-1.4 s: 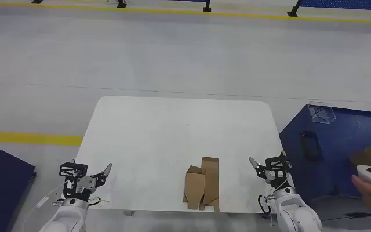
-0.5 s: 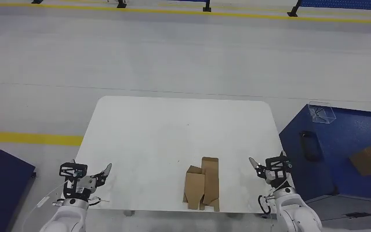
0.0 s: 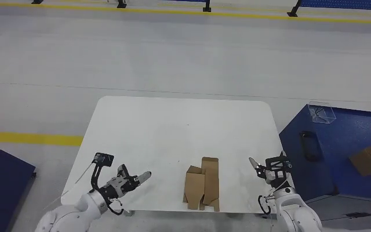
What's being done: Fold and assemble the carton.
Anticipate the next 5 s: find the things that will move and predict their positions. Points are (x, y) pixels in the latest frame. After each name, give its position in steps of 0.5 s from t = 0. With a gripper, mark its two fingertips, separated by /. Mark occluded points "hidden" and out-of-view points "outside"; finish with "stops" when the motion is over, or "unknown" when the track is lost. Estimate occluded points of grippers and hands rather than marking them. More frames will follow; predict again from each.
brown cardboard carton: (203, 184) (204, 184) (205, 183) (208, 178) (211, 171) (211, 171) (212, 170) (213, 169) (213, 170) (212, 170) (210, 161)
robot's left gripper: (129, 168)/(151, 174) (171, 188)/(192, 191) (187, 185)/(200, 185) (201, 172)/(201, 172) (201, 167)/(201, 167) (201, 167)/(201, 167) (202, 167)/(202, 167) (201, 166)/(201, 166) (200, 169)/(201, 169) (189, 171)/(191, 163) (164, 167)/(163, 151)
robot's right gripper: (248, 159)/(282, 153) (248, 159)/(282, 153) (248, 159)/(282, 153) (248, 159)/(282, 153) (248, 159)/(282, 153) (248, 159)/(282, 153) (246, 158)/(279, 152) (243, 157)/(241, 166) (225, 166)/(219, 174) (220, 168)/(220, 169) (224, 156)/(224, 156)

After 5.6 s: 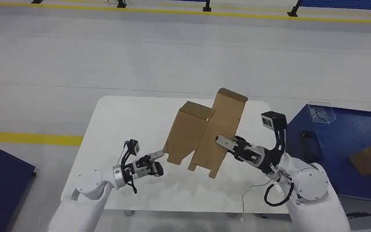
brown cardboard carton: (205, 133) (209, 148) (255, 95) (257, 101) (258, 108) (263, 115) (272, 124) (257, 139) (247, 138) (236, 126) (215, 139)
robot's right gripper: (215, 138)/(215, 137) (219, 143)/(218, 144) (248, 109)/(248, 110) (240, 121)/(240, 121) (263, 125)/(262, 125) (259, 122)/(259, 121) (309, 112)/(310, 112) (252, 153)/(253, 153) (283, 130)/(284, 129) (232, 136)/(232, 136) (225, 143)/(225, 142)

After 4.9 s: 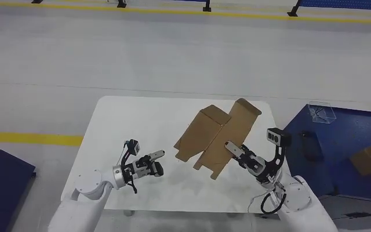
brown cardboard carton: (218, 137) (202, 147) (190, 167) (187, 171) (189, 173) (192, 176) (194, 174) (201, 171) (207, 169) (216, 164) (233, 151)
robot's left gripper: (164, 167)/(163, 151) (157, 157)/(153, 141) (168, 169)/(171, 160) (175, 165)/(175, 165) (177, 168)/(177, 167) (179, 172)/(180, 172) (177, 171)/(180, 171) (179, 172)/(188, 192) (196, 187)/(205, 216) (192, 177)/(201, 202) (186, 170)/(196, 194)
robot's right gripper: (225, 143)/(225, 142) (210, 148)/(210, 148) (198, 167)/(198, 167) (198, 169)/(198, 169) (230, 140)/(212, 157) (216, 147)/(209, 156) (213, 150)/(213, 151) (213, 151)/(213, 151) (207, 153)/(207, 153) (227, 140)/(227, 141) (233, 135)/(233, 136)

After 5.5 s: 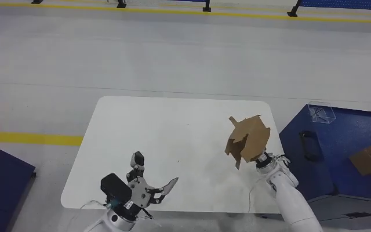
brown cardboard carton: (248, 139) (222, 157) (218, 162) (214, 165) (212, 167) (208, 165) (202, 160) (198, 155) (193, 146) (188, 135) (187, 131)
robot's left gripper: (142, 151)/(179, 181) (163, 155)/(202, 185) (174, 154)/(207, 181) (184, 155)/(209, 175) (195, 158)/(206, 168) (200, 162)/(200, 163) (199, 162)/(199, 162) (197, 165)/(197, 165) (197, 161)/(197, 161) (193, 151)/(193, 151) (192, 147)/(192, 147)
robot's right gripper: (238, 128)/(238, 128) (220, 139)/(220, 140) (215, 144)/(214, 144) (208, 147)/(208, 148) (206, 149)/(206, 149) (207, 146)/(203, 152) (219, 137)/(198, 166) (232, 131)/(210, 160) (241, 135)/(225, 173) (236, 137)/(226, 174) (234, 135)/(226, 169)

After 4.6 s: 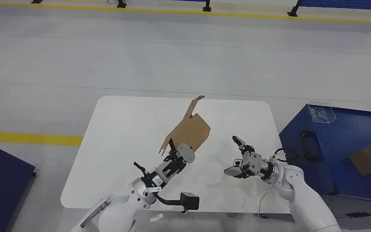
brown cardboard carton: (187, 132) (187, 131) (185, 120) (197, 124) (197, 124) (198, 129) (201, 141) (205, 151) (209, 159) stops
robot's left gripper: (192, 147)/(192, 147) (192, 147)/(192, 147) (191, 136)/(191, 136) (199, 141)/(199, 141) (200, 143)/(199, 143) (198, 144)/(198, 144) (197, 163)/(197, 163) (199, 172)/(199, 172) stops
robot's right gripper: (234, 136)/(225, 170) (234, 135)/(226, 169) (240, 133)/(231, 165) (230, 140)/(228, 169) (230, 140)/(229, 169) (227, 142)/(228, 169) (224, 149)/(231, 177) (218, 156)/(228, 186) (217, 160)/(221, 175) (219, 158)/(221, 168) (217, 158)/(220, 167)

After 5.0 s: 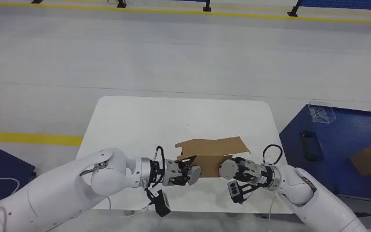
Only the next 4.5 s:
brown cardboard carton: (209, 157) (212, 158) (212, 155) (209, 155) (219, 147) (228, 139) (249, 119) (261, 122) (280, 110) (302, 106)
robot's left gripper: (202, 173)/(202, 173) (202, 174)/(202, 174) (202, 170)/(202, 170) (203, 172)/(203, 171) (205, 175)/(205, 174) (206, 169)/(185, 144) (199, 155)/(186, 144) stops
robot's right gripper: (217, 158)/(220, 167) (215, 158)/(217, 168) (215, 156)/(217, 165) (215, 158)/(217, 166) (216, 162)/(216, 163) (230, 146)/(230, 146) (244, 124)/(244, 125) (256, 121)/(256, 122) (275, 112)/(275, 112) (312, 110)/(313, 110)

